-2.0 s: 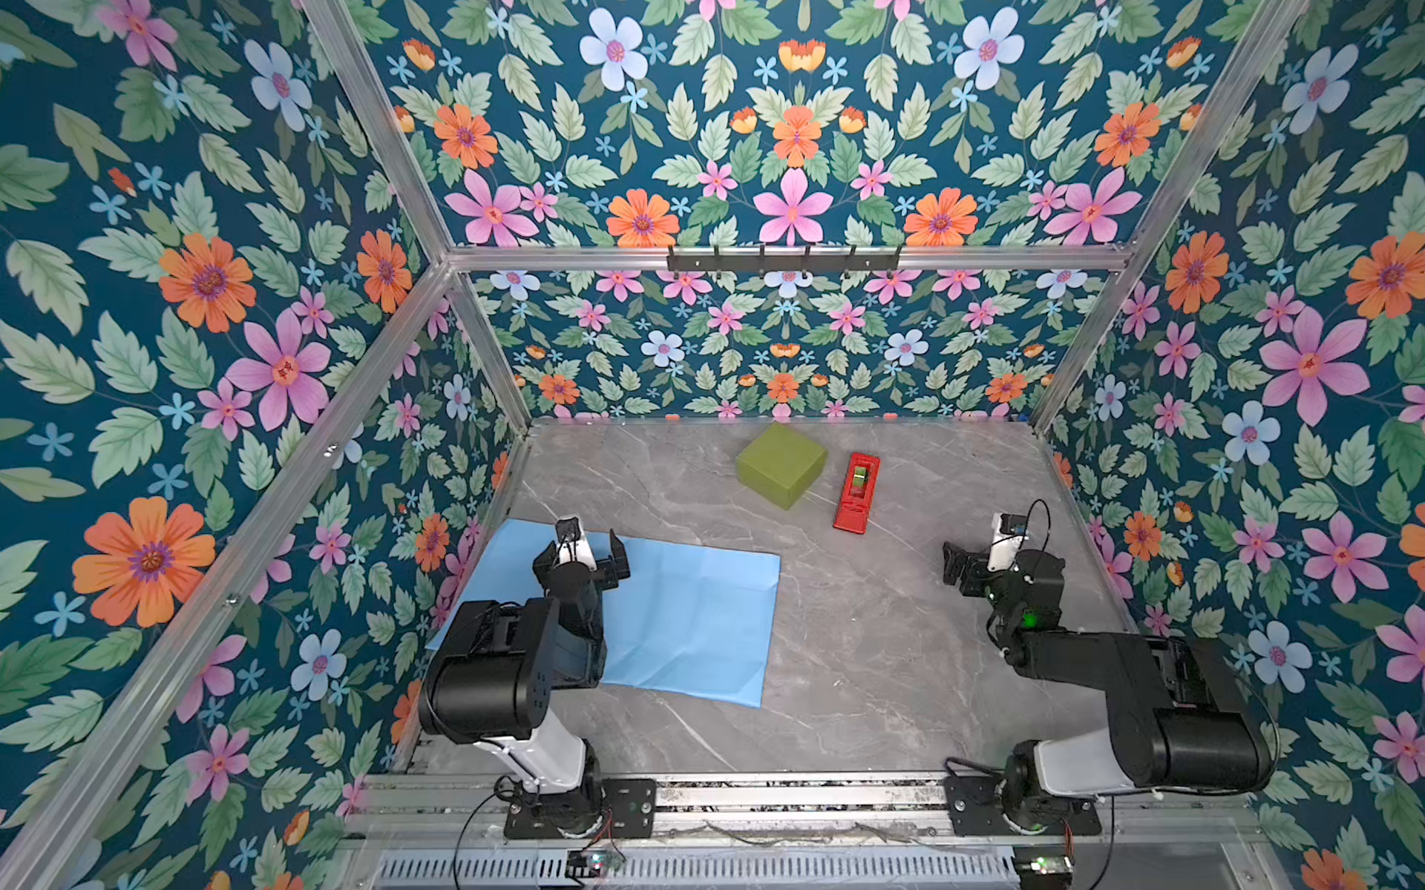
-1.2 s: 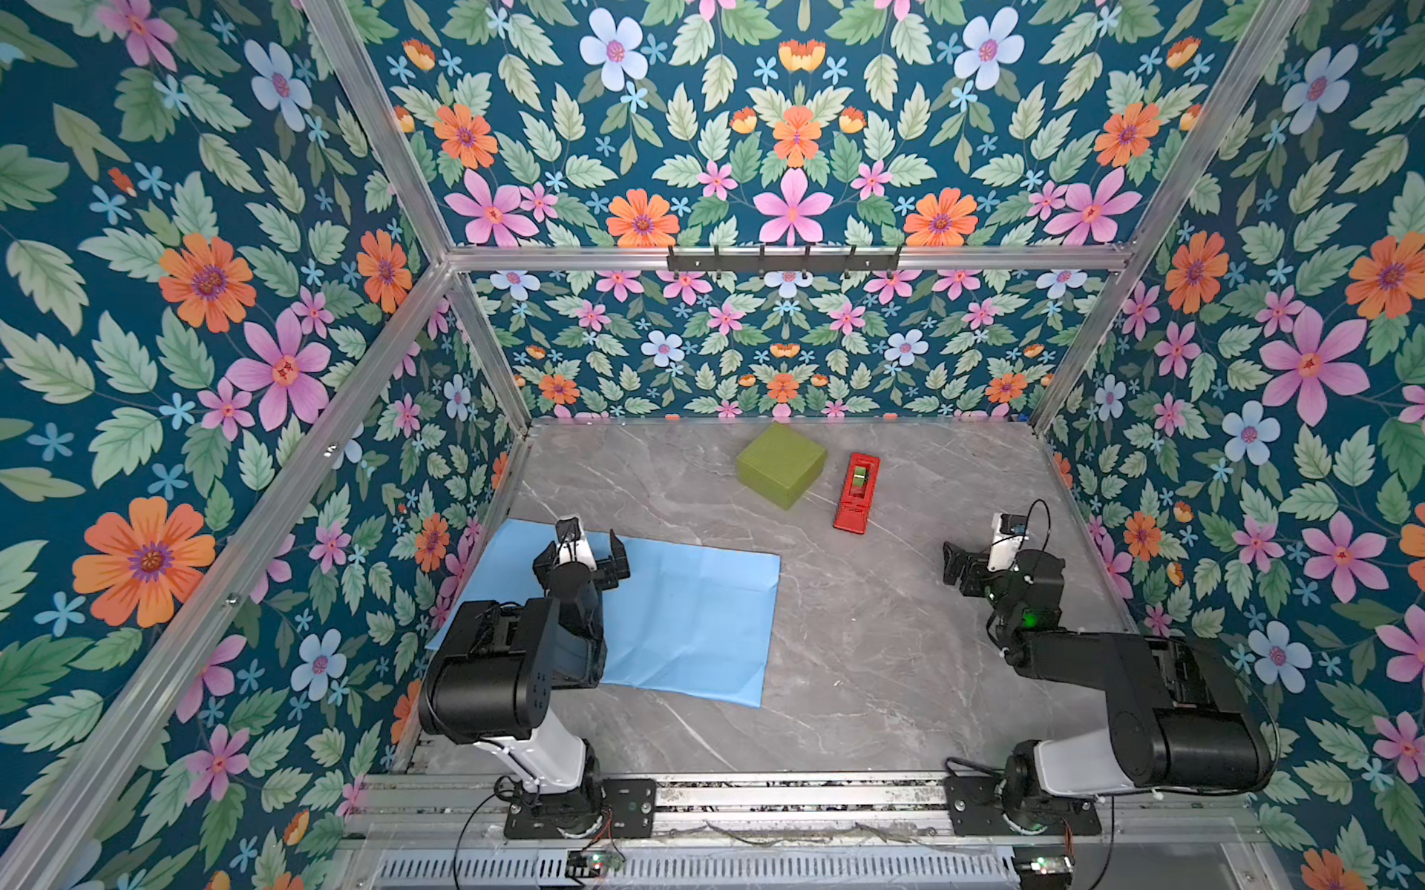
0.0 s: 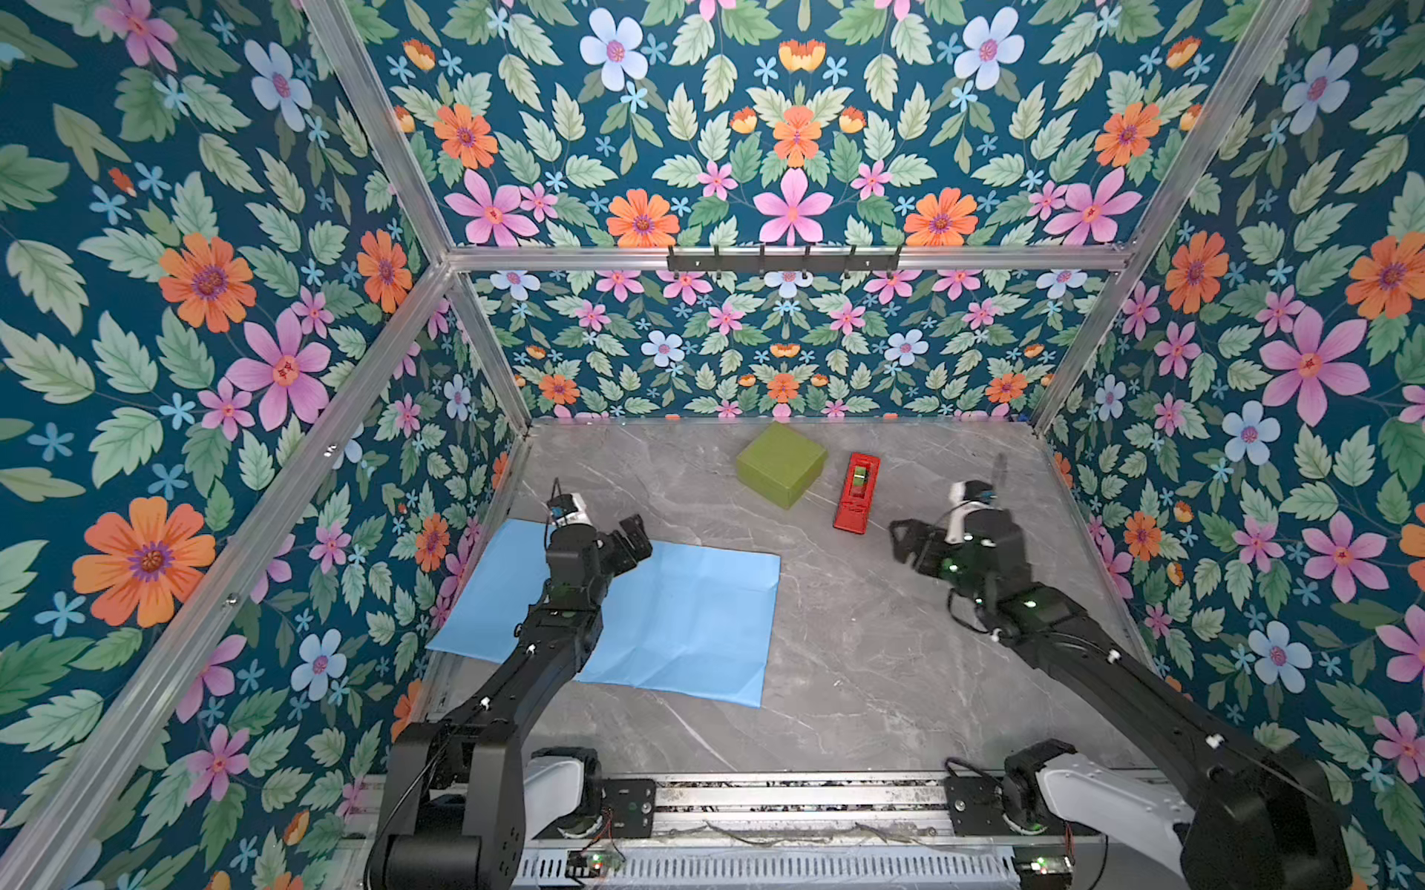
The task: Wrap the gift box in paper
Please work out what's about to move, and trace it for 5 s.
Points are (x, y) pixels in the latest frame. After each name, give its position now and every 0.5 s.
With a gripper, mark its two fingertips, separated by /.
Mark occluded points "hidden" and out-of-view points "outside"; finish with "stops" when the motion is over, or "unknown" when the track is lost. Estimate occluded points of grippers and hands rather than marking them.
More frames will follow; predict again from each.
blue wrapping paper: (619, 610) (619, 610) (620, 607) (621, 605) (644, 616) (757, 616) (795, 619) stops
robot's left gripper: (592, 540)/(638, 518) (626, 590)/(667, 568) (626, 601)/(668, 579) (628, 599)/(669, 579) (637, 595)/(676, 573) (634, 593)/(675, 571) (675, 641)/(712, 626) (683, 621)/(723, 605) (689, 486)/(730, 472) (719, 452)/(753, 444) (740, 464)/(762, 457)
robot's right gripper: (890, 525)/(934, 538) (758, 592)/(787, 602) (746, 598)/(773, 609) (745, 596)/(763, 604) (788, 596)/(789, 596) (919, 620)/(919, 620) (937, 604)/(938, 604) (949, 559)/(976, 570) (833, 519)/(869, 524) (788, 460)/(826, 475) (776, 453)/(806, 470)

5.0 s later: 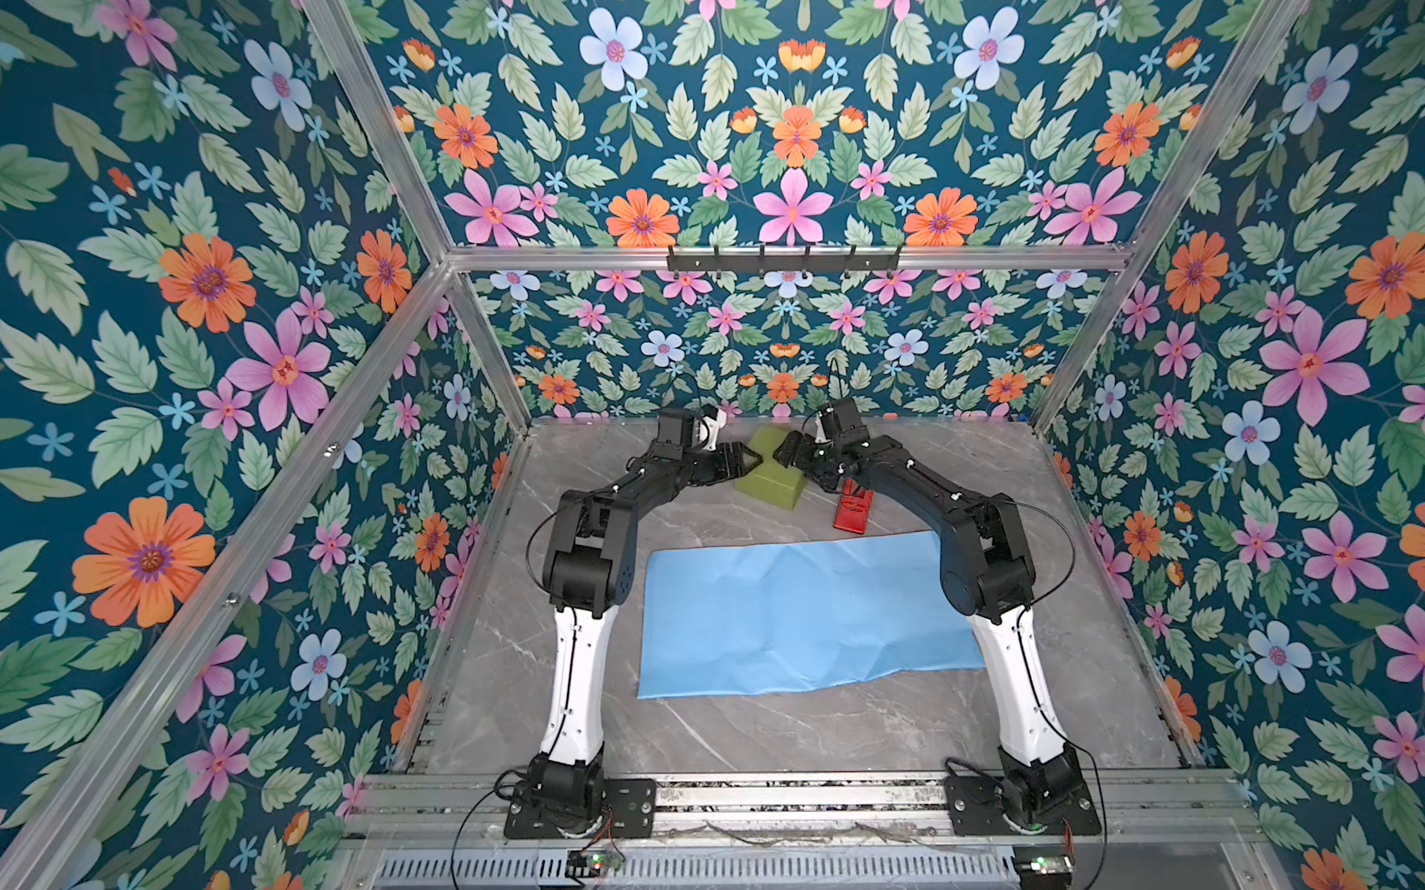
green gift box: (770, 465) (766, 475) (762, 485) (797, 547) (810, 590) (808, 597) stops
robot's left gripper: (740, 464)/(762, 457) (711, 489)/(739, 476) (733, 495)/(762, 482) (769, 562)/(804, 550) (779, 603)/(816, 592) (776, 610)/(814, 599) (773, 613)/(813, 603) (770, 608)/(815, 599) (723, 612)/(763, 598) (701, 627)/(740, 608) (704, 624)/(742, 607)
robot's right gripper: (776, 453)/(806, 470) (769, 464)/(801, 479) (768, 475)/(791, 488) (801, 535)/(827, 549) (813, 578)/(840, 592) (812, 587)/(838, 601) (809, 586)/(838, 601) (808, 581)/(848, 600) (831, 582)/(868, 600) (812, 587)/(846, 603) (809, 588)/(843, 603)

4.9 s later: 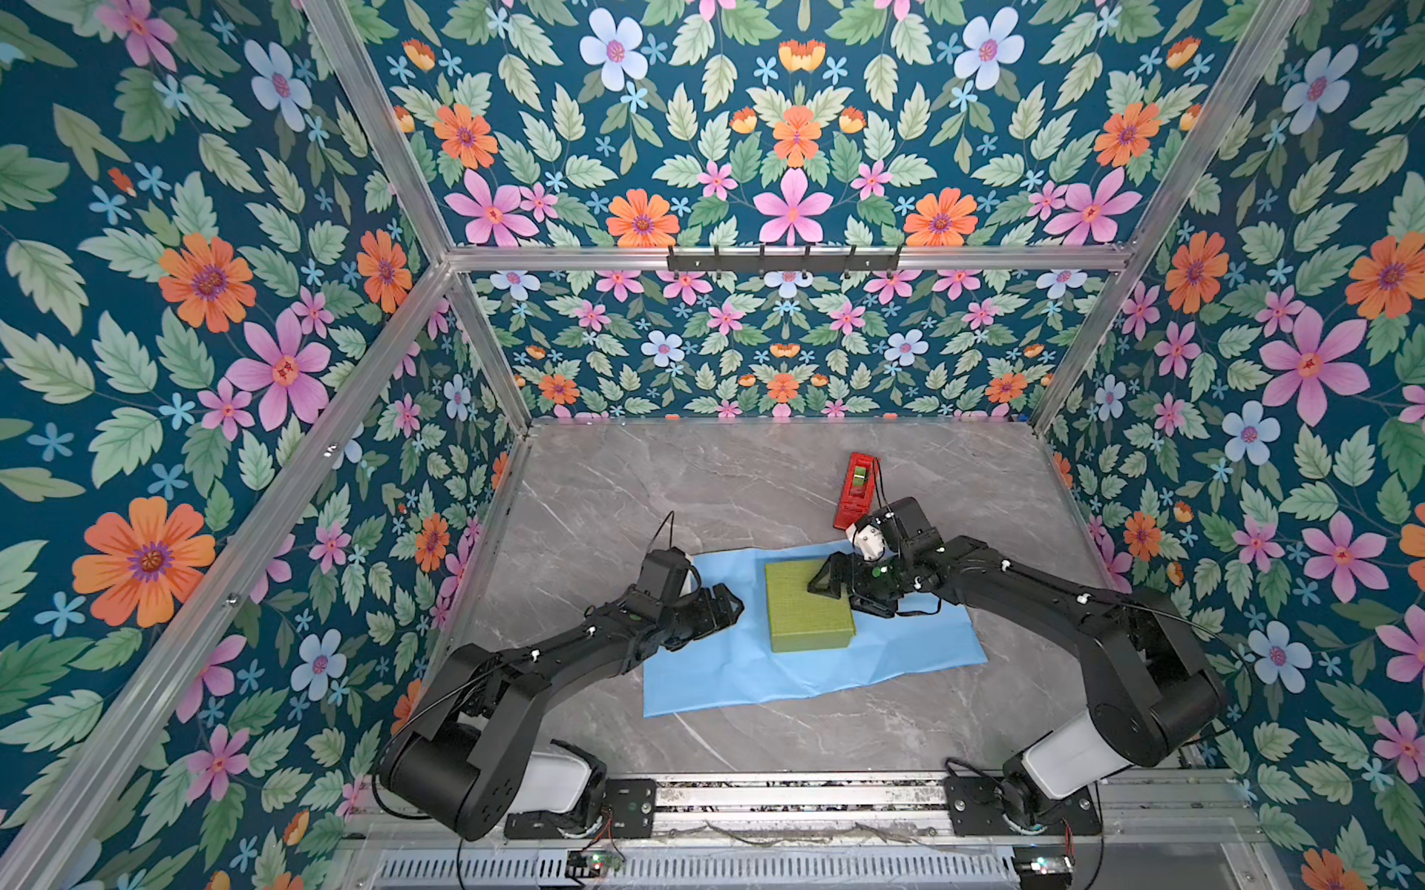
robot's left gripper: (704, 625)/(742, 608) (703, 623)/(742, 606) (689, 611)/(728, 595) (704, 596)/(740, 579) (708, 592)/(745, 574) (700, 597)/(737, 578) (717, 575)/(754, 560) (730, 571)/(770, 561) (725, 576)/(765, 566) stops
robot's right gripper: (809, 588)/(843, 603) (810, 587)/(846, 602) (878, 575)/(918, 596) (885, 594)/(920, 613) (803, 569)/(831, 582) (798, 569)/(825, 582) (826, 566)/(854, 581) (855, 597)/(877, 612) stops

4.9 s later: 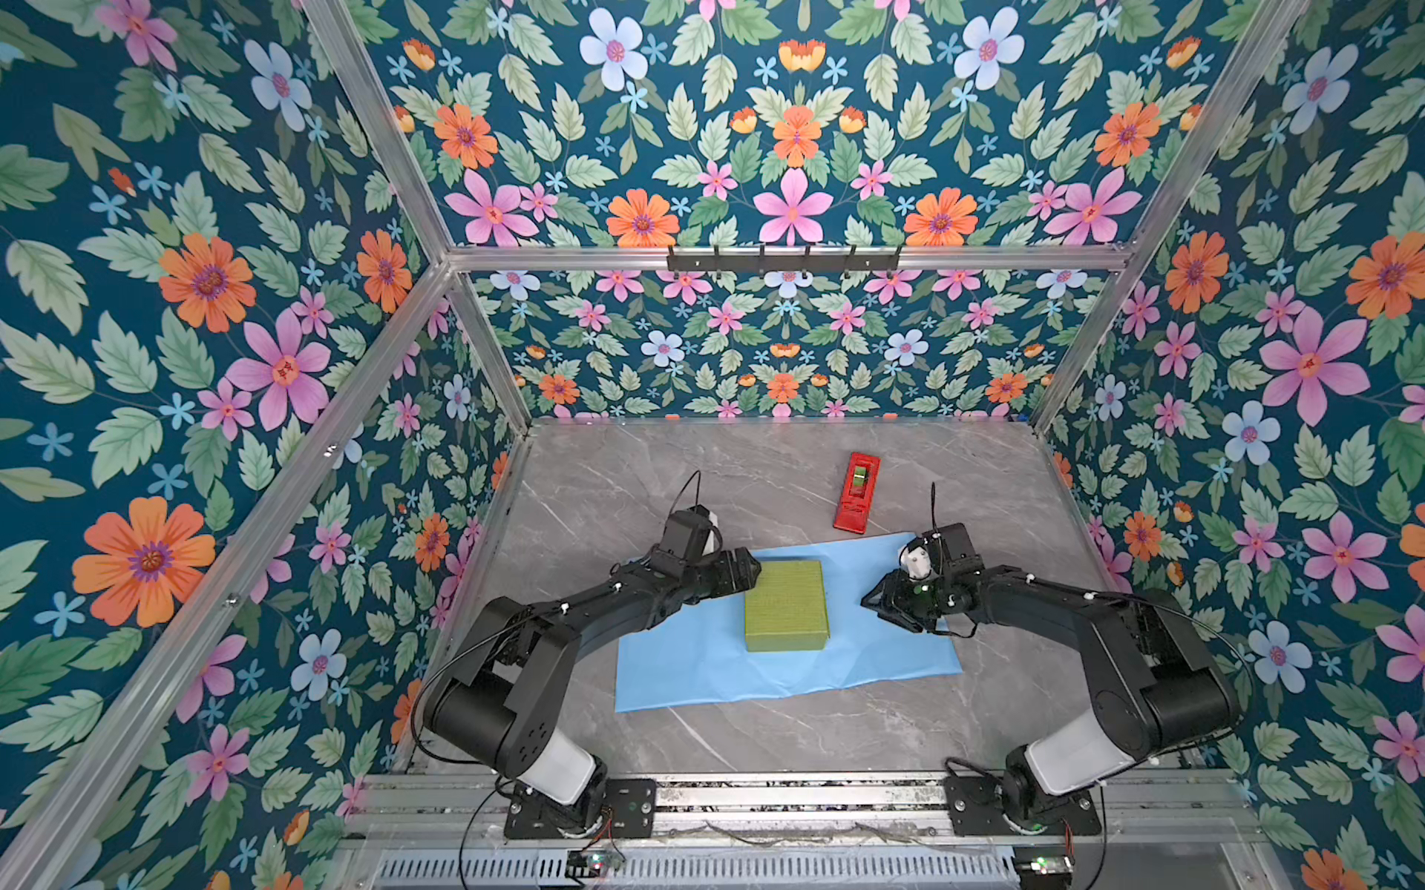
robot's left gripper: (717, 579)/(757, 568) (717, 573)/(758, 561) (730, 623)/(763, 606) (742, 632)/(769, 615) (742, 632)/(770, 616) (688, 598)/(712, 579) (690, 587)/(712, 570) (689, 583)/(711, 567) (681, 564)/(710, 544) (684, 555)/(712, 533) (686, 552)/(715, 530)
robot's right gripper: (863, 605)/(878, 616) (869, 579)/(893, 593) (826, 577)/(851, 590) (803, 570)/(823, 582) (799, 567)/(818, 579) (798, 562)/(819, 574) (795, 562)/(816, 575) (799, 560)/(823, 574) (901, 584)/(940, 606) (919, 643)/(954, 673) (917, 629)/(936, 645)

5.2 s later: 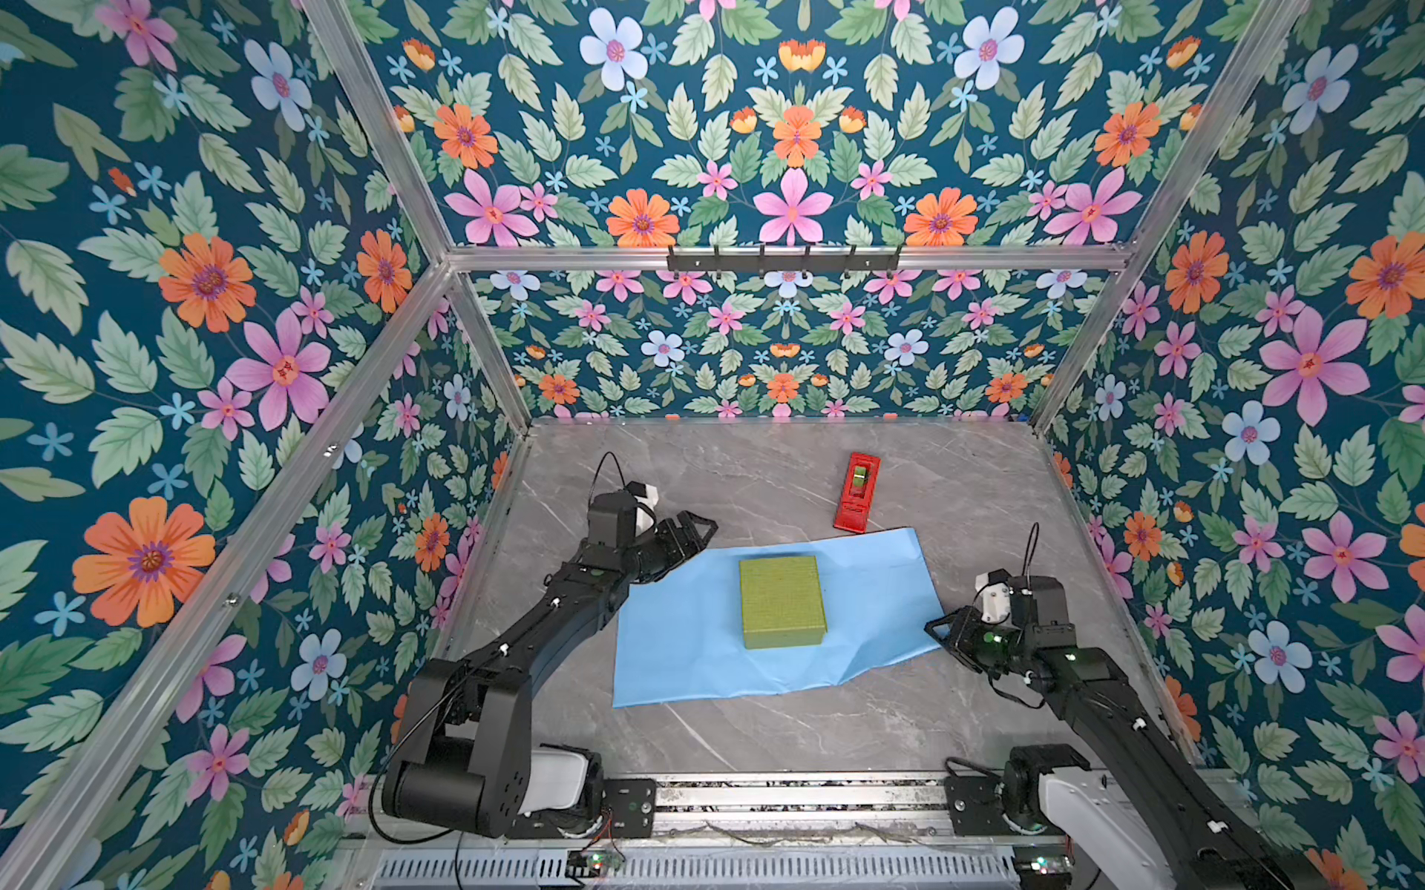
blue wrapping paper: (770, 619) (764, 619) (746, 619) (740, 618) (737, 617) stops
robot's left gripper: (686, 547)/(716, 526) (705, 543)/(739, 526) (750, 555)/(785, 541) (796, 560)/(822, 552) (809, 566)/(819, 564) (805, 571)/(806, 570) (795, 571)/(796, 570) (789, 566)/(790, 566) (777, 567)/(778, 567) (772, 578)/(773, 578) (767, 584)/(767, 584)
robot's right gripper: (924, 627)/(934, 635) (906, 609)/(906, 610) (851, 607)/(852, 607) (818, 616)/(818, 616) (807, 624)/(808, 624) (802, 621)/(828, 616) (841, 595)/(876, 600) (831, 588)/(868, 598) (818, 580)/(856, 590) (808, 580)/(846, 590) (805, 584)/(843, 593)

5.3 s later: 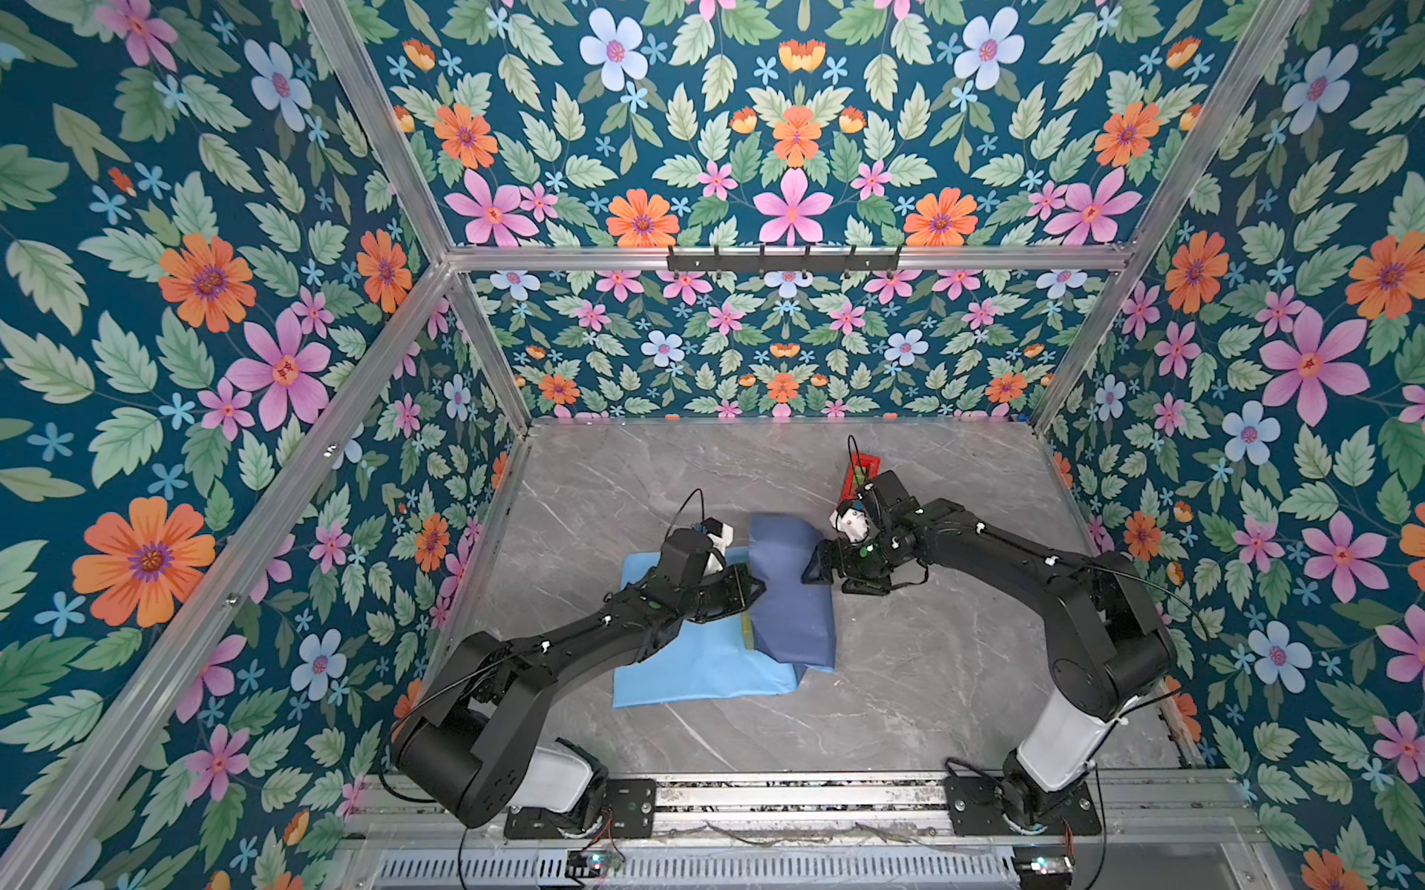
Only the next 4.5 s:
robot's left gripper: (764, 587)/(764, 587) (760, 589)/(761, 589) (758, 590)/(759, 590) (754, 593)/(755, 593) (729, 592)/(753, 586) (735, 596)/(766, 588) stops
robot's right gripper: (803, 579)/(840, 588) (804, 582)/(839, 591) (803, 581)/(838, 590) (804, 584)/(837, 593) (803, 586)/(834, 593) (803, 585)/(832, 592) (802, 578)/(833, 584) (828, 596)/(864, 597) (819, 699)/(859, 675) (792, 675)/(837, 656)

